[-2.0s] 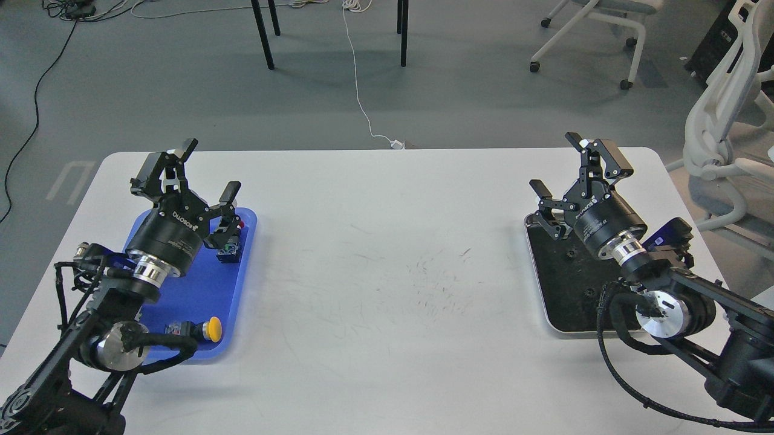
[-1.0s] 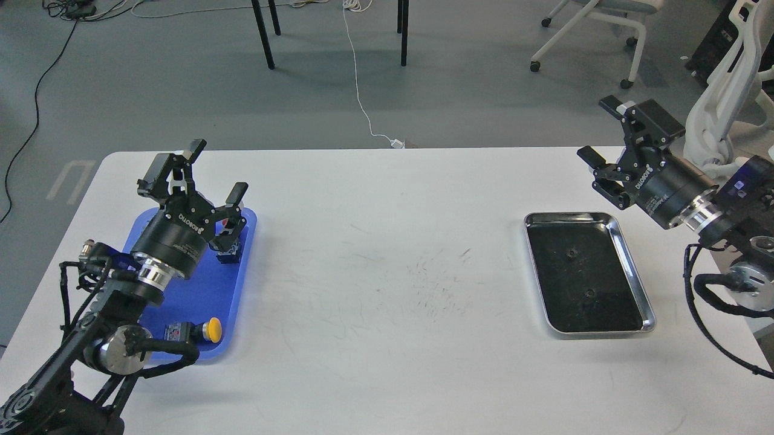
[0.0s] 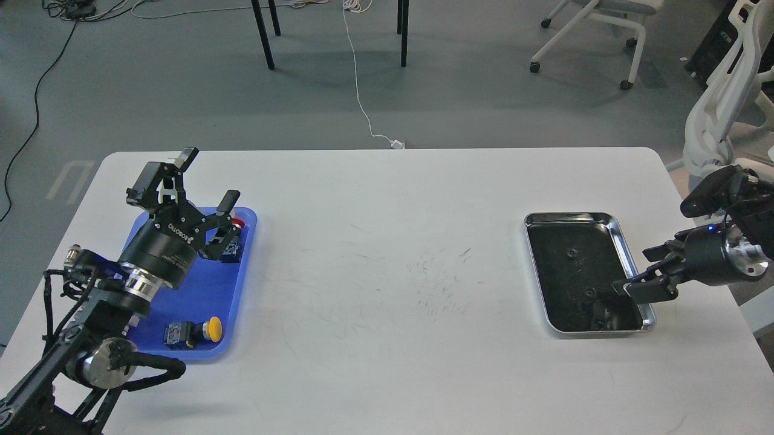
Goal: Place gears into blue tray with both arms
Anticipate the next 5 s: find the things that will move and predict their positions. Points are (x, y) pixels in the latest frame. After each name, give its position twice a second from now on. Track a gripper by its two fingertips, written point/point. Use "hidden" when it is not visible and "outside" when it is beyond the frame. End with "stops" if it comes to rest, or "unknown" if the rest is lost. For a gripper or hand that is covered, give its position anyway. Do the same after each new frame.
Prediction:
small black gear: (590, 292) (590, 292) (590, 292) (590, 292) (548, 291) (468, 288) (387, 285) (391, 289) (393, 290) (393, 290) hidden
robot's left gripper: (191, 151)/(233, 190) (192, 150)/(235, 188) (198, 157)/(239, 196) (199, 157)/(240, 196) (199, 157)/(240, 196) (198, 156)/(240, 195) (198, 157)/(239, 196) (198, 157)/(239, 196) (197, 157)/(237, 196) (202, 144)/(239, 184) (396, 211)/(375, 209)
robot's right gripper: (617, 288)/(645, 259) (593, 292)/(608, 269) (584, 304)/(598, 283) (583, 299)/(587, 293) (569, 266)/(573, 261) (431, 237)/(435, 231) (387, 287)/(390, 280) (389, 299)/(397, 283) (383, 270)/(407, 239) (506, 121)/(510, 157) (633, 151)/(590, 192)

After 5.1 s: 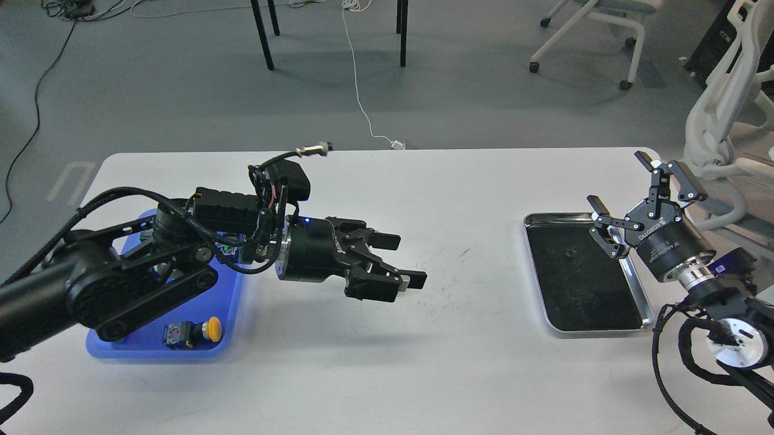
small black gear: hidden (393, 290) (393, 290) (394, 285) (364, 260) (237, 245) (174, 291) stops
robot's left gripper: (425, 268)/(400, 241) (408, 299)/(392, 266) (415, 303)/(400, 275) (403, 295)/(399, 289) (384, 256)/(382, 251) (206, 267)/(203, 262) (181, 296)/(172, 288) (195, 268)/(164, 242) (227, 111)/(233, 147) (204, 141)/(235, 180) (197, 144)/(230, 183)
robot's right gripper: (639, 153)/(594, 194) (646, 154)/(600, 194) (646, 154)/(601, 194) (647, 153)/(602, 194) (650, 151)/(603, 191) (646, 151)/(600, 191) (645, 150)/(599, 190) (647, 147)/(601, 187) (597, 148)/(585, 189) (603, 225)/(641, 213) (565, 248)/(594, 230)

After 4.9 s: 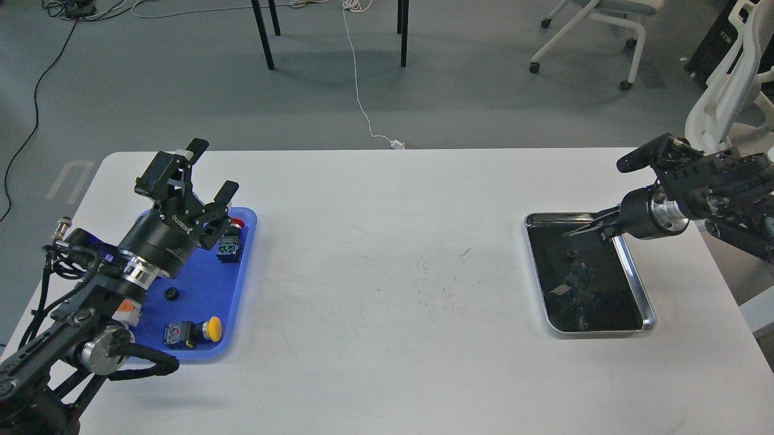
small black gear: (572, 253) (572, 253) (572, 253) (561, 262) (560, 246) (490, 219) (451, 242) (414, 270) (398, 278) stops
robot's left gripper: (198, 142)/(231, 181) (199, 146)/(233, 185) (201, 147)/(234, 186) (201, 146)/(234, 185) (200, 146)/(233, 185) (200, 144)/(234, 184) (195, 148)/(229, 188) (194, 151)/(227, 190) (193, 151)/(226, 190) (171, 135)/(204, 175) (356, 218)/(332, 212)
robot's right gripper: (567, 243)/(599, 224) (562, 257)/(585, 241) (560, 261)/(581, 247) (560, 263)/(569, 256) (562, 245)/(570, 239) (488, 214)/(497, 207) (400, 261)/(408, 253) (399, 285)/(407, 278) (383, 284)/(411, 259) (410, 158)/(439, 166) (604, 129)/(572, 172)

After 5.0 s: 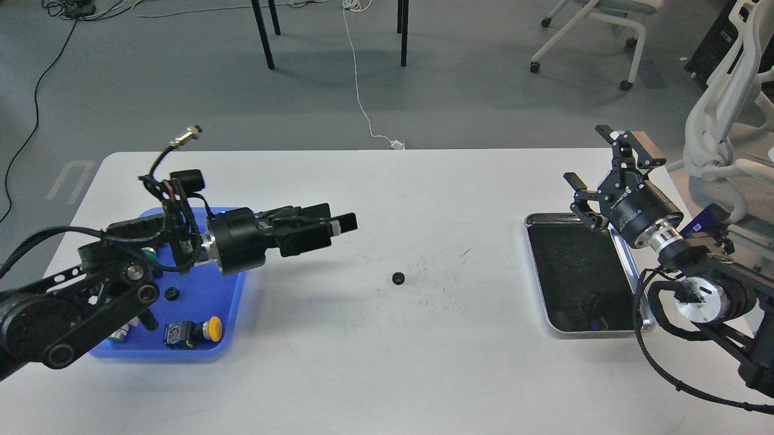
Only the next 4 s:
small black gear: (398, 278) (398, 278) (398, 278) (398, 277) (361, 241) (229, 259) (194, 267) stops
robot's left gripper: (373, 239)/(347, 221) (398, 282)/(382, 249) (408, 295)/(395, 268) (406, 283)/(404, 278) (375, 245)/(372, 239) (220, 267)/(216, 262) (207, 269)/(196, 260) (207, 233)/(172, 210) (209, 114)/(227, 153)
robot's right gripper: (614, 134)/(578, 176) (642, 159)/(602, 198) (642, 162)/(603, 201) (641, 163)/(602, 202) (636, 164)/(598, 203) (629, 163)/(591, 202) (629, 166)/(591, 205) (630, 164)/(591, 203) (614, 169)/(578, 209)

